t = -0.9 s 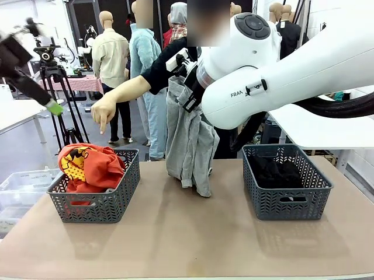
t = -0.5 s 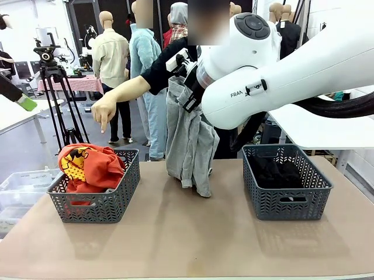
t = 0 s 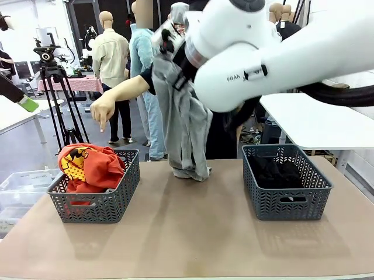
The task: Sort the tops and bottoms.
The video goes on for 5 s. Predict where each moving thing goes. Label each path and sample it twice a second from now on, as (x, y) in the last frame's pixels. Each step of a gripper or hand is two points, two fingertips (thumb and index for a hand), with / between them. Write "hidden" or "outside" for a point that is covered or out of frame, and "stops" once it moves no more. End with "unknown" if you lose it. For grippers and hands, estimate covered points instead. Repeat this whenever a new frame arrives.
grey garment: (183, 120) (145, 105) (143, 100) (140, 82) (115, 84) (98, 98) (96, 112) (95, 121) (96, 130) (99, 144) (100, 157)
hand on the left: (105, 121)/(102, 132) (103, 118)/(100, 128) (102, 115)/(99, 125) (102, 112)/(99, 122) outside outside (158, 149)/(154, 153) (162, 154)/(162, 158) outside outside outside
robot's right gripper: (177, 82)/(175, 84) (143, 48)/(142, 51) (137, 47)/(135, 49) (136, 2)/(134, 5) outside (84, 28)/(82, 30) (94, 59)/(92, 61) (91, 72)/(89, 74) (91, 82)/(89, 84) (102, 122)/(100, 124) (96, 147)/(94, 147)

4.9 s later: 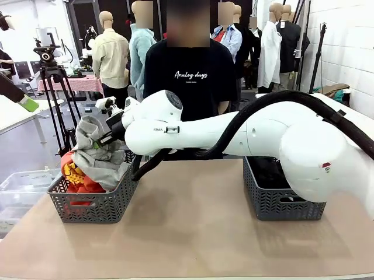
grey garment: (100, 156) (100, 160) (100, 163) stops
robot's right gripper: (96, 142)/(94, 143) (101, 161)/(99, 162) (101, 154)/(97, 156) (104, 145)/(91, 151) (106, 138)/(90, 147) (106, 140)/(91, 148) (106, 140)/(91, 148) (106, 140)/(91, 148) (106, 140)/(90, 148) (105, 131)/(89, 140) (149, 110)/(130, 120)

